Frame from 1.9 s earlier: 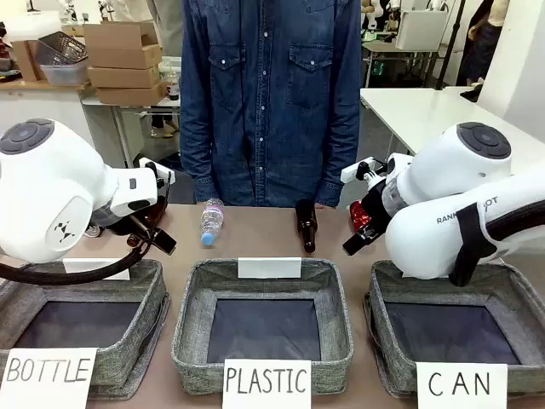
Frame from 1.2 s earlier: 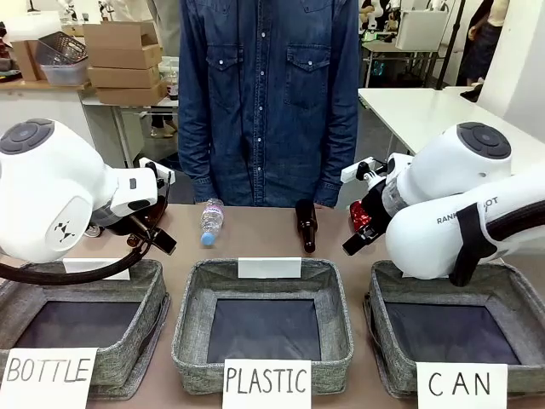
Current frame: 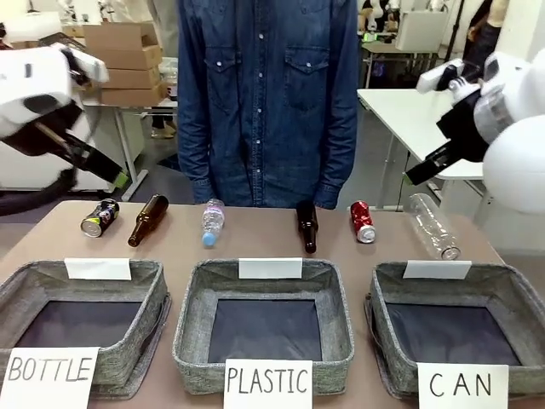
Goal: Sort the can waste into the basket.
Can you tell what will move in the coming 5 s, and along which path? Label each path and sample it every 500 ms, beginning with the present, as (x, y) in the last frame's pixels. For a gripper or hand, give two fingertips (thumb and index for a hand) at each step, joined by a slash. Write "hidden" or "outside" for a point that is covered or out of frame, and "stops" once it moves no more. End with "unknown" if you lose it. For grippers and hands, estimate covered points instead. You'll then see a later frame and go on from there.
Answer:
small plastic bottle with blue cap: (212, 222) (212, 222) (212, 222) (212, 222) (212, 222) (209, 224) (247, 136) (247, 105) (248, 205) (250, 327) (247, 325)
hand on the left: outside outside outside outside (228, 195)/(213, 203) (222, 214)/(202, 222) (237, 121)/(260, 155) (233, 94)/(266, 111) (246, 188)/(267, 201) (264, 302)/(269, 325) (244, 235)/(242, 252)
robot's left gripper: (119, 182)/(83, 160) (107, 175)/(90, 166) (16, 129)/(35, 159) (31, 152)/(37, 184) (17, 143)/(29, 177) (25, 162)/(14, 188) (69, 182)/(35, 192) (66, 186)/(32, 194) (95, 200)/(64, 199) (106, 208)/(80, 206) (109, 222)/(85, 218)
robot's right gripper: (440, 155)/(408, 176) (432, 170)/(410, 176) (477, 193)/(482, 162) (459, 190)/(459, 150) (470, 194)/(472, 153) stops

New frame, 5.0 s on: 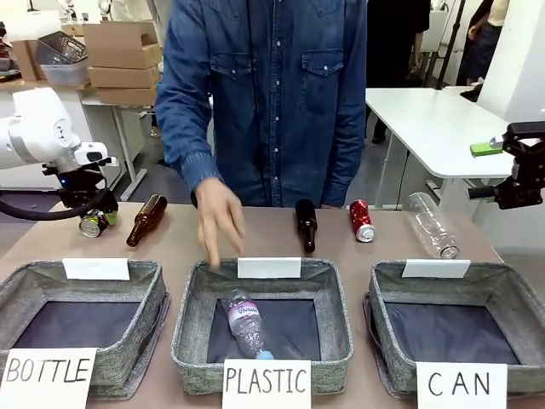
black soda can: (100, 217) (99, 217) (95, 217) (77, 206) (29, 205) (12, 216) (40, 204) (203, 158) (364, 202) (419, 250) (431, 261)
brown glass bottle: (148, 219) (148, 219) (148, 219) (148, 219) (148, 219) (148, 219) (147, 219) hidden hidden (247, 64) hidden
hand on the left: (244, 235)/(242, 252) (235, 187)/(228, 191) outside outside outside (221, 184)/(221, 193) (161, 222)/(139, 222) (220, 164)/(230, 183) outside (232, 62)/(267, 66) (202, 135)/(193, 147)
robot's left gripper: (109, 222)/(85, 218) (102, 223)/(93, 221) (101, 223)/(91, 221) (94, 215)/(82, 214) (38, 212)/(30, 210) (16, 235)/(12, 228) (48, 221)/(45, 215) (213, 174)/(212, 162) (372, 223)/(373, 207) (427, 270)/(427, 254) (431, 281)/(431, 257)
robot's right gripper: (469, 193)/(471, 152) (469, 193)/(471, 152) (469, 193)/(471, 152) (469, 193)/(471, 152) (469, 192)/(471, 151) (469, 192)/(471, 151) (475, 189)/(477, 147) (502, 191)/(502, 151) stops

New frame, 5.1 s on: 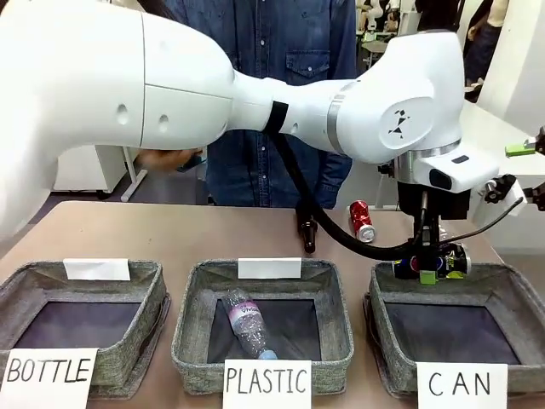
black soda can: (432, 262) (499, 338) stops
brown glass bottle: hidden (80, 317) (65, 322) stops
brown glass bottle: (307, 224) (307, 224) (307, 224) (307, 224) (307, 224) (307, 224) (307, 224) (307, 224) (307, 224) (307, 224) (275, 154)
hand on the left: (194, 153)/(175, 167) (97, 297)/(75, 327) (89, 299)/(45, 323) (182, 166)/(174, 182) outside outside outside outside outside outside outside
hand on the right: outside (317, 210)/(322, 216) (316, 210)/(321, 216) outside outside outside outside outside (303, 181)/(316, 193) (294, 227)/(313, 233) (265, 139)/(264, 167)
robot's left gripper: (431, 283)/(431, 257) (430, 283)/(430, 252) (426, 280)/(426, 248) (415, 273)/(415, 243) (326, 203)/(324, 181) (185, 163)/(170, 160) (74, 143)/(74, 176) (62, 136)/(69, 172) stops
robot's right gripper: (505, 194)/(505, 153) (505, 194)/(505, 153) (505, 194)/(505, 153) (505, 194)/(505, 153) (481, 194)/(478, 155) (417, 172)/(412, 129) (425, 174)/(413, 124) (434, 174)/(421, 124) (432, 175)/(419, 124) (434, 177)/(418, 129) (467, 181)/(428, 162)

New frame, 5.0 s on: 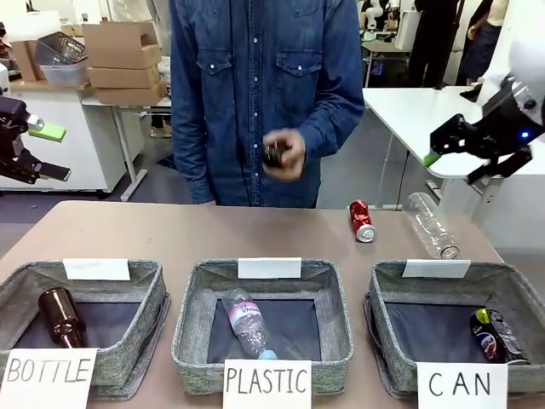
brown glass bottle: (275, 154) (268, 83) (268, 74) (266, 73) (206, 62) (103, 274) (102, 311) (99, 320) stops
crushed red can: (362, 222) (362, 222) (362, 222) (362, 222) (362, 222) (362, 222) (362, 222) (363, 222) (380, 204) (456, 195) (487, 223)
hand on the left: outside outside (256, 58)/(271, 89) (271, 56)/(273, 85) (214, 46)/(221, 75) (122, 274)/(84, 291) (124, 299)/(91, 320) (188, 205)/(181, 218) outside outside outside
hand on the right: (265, 139)/(264, 167) (280, 66)/(249, 78) (281, 61)/(249, 78) (283, 64)/(254, 88) (278, 191)/(285, 199) (316, 205)/(322, 209) (314, 205)/(320, 209) (309, 209)/(315, 214) (299, 208)/(305, 214) (300, 211)/(305, 216) (306, 209)/(312, 215)
robot's right gripper: (467, 181)/(428, 162) (463, 181)/(423, 167) (408, 195)/(374, 192) (379, 217)/(349, 215) (381, 231)/(350, 229) (370, 231)/(357, 230) (366, 231)/(363, 231) (371, 232)/(358, 231) (383, 219)/(370, 218) (467, 207)/(455, 209) (499, 248)/(492, 253)

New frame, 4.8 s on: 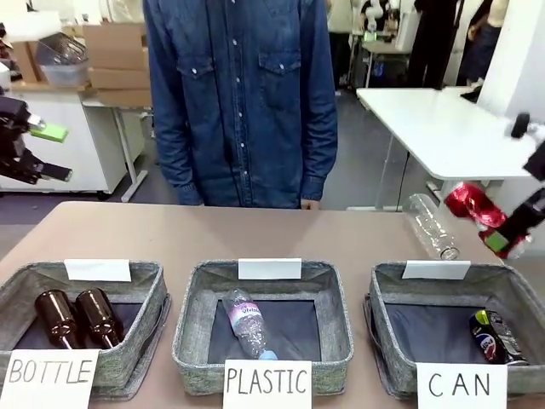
small plastic bottle with blue cap: (249, 325) (249, 325) (249, 325) (249, 325) (249, 325) (249, 325) (249, 325) (244, 326) (226, 322) (218, 320) (221, 320)
crushed red can: (486, 219) (487, 228) (460, 325) (453, 333) (448, 339) stops
large clear plastic bottle: (431, 226) (431, 226) (431, 226) (362, 192) (296, 143) (261, 76) (259, 148) (267, 282) (270, 323) stops
hand on the right: (303, 208)/(309, 214) (310, 210)/(316, 216) (387, 182)/(402, 193) (339, 159)/(345, 187) (297, 125)/(284, 163) (287, 81)/(239, 102) (278, 138)/(261, 158) (273, 252)/(292, 274) (283, 249)/(303, 270) (300, 214)/(313, 227) (310, 207)/(317, 213)
robot's right gripper: (498, 239)/(490, 244) (501, 247)/(492, 255) (507, 243)/(494, 255) (508, 238)/(493, 253) (487, 190)/(487, 163) (477, 179)/(479, 142) (483, 180)/(484, 145) stops

